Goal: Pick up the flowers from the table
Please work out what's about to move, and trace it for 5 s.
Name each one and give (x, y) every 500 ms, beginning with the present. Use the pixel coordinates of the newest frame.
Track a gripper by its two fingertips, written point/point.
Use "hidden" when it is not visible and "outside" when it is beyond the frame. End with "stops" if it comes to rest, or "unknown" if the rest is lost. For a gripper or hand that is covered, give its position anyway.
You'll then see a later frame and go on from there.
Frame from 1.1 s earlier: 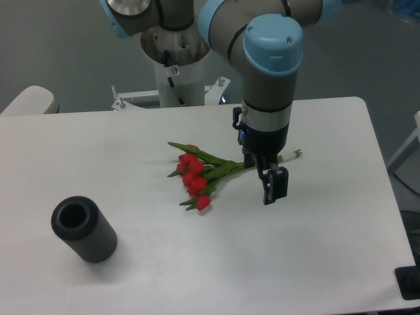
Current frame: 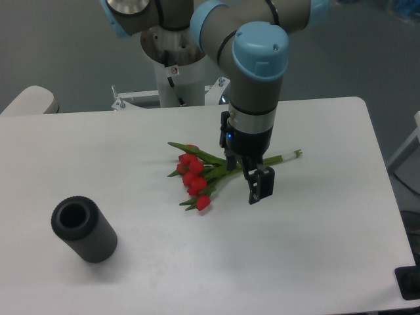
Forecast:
bouquet of red tulips: (219, 173) (219, 173) (219, 173) (219, 173) (219, 173) (219, 173) (219, 173) (219, 173) (220, 173) (222, 175) (211, 184)
gripper: (253, 199)/(231, 168) (244, 198)/(220, 171) (240, 188)/(219, 160) (238, 182)/(219, 155) (236, 180)/(220, 152) (236, 182)/(221, 154) (234, 181)/(220, 155) (230, 181)/(215, 154) (227, 179)/(221, 167) (230, 179)/(225, 169) (231, 185)/(224, 174)

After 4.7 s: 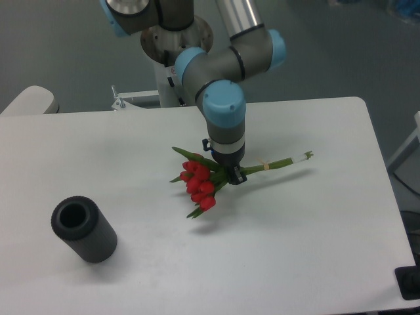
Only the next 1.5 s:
bouquet of red tulips: (224, 177) (200, 189) (175, 201) (161, 207)
gripper: (235, 181)/(229, 171) (221, 195)/(214, 184) (182, 220)/(172, 209) (170, 224)/(158, 212)

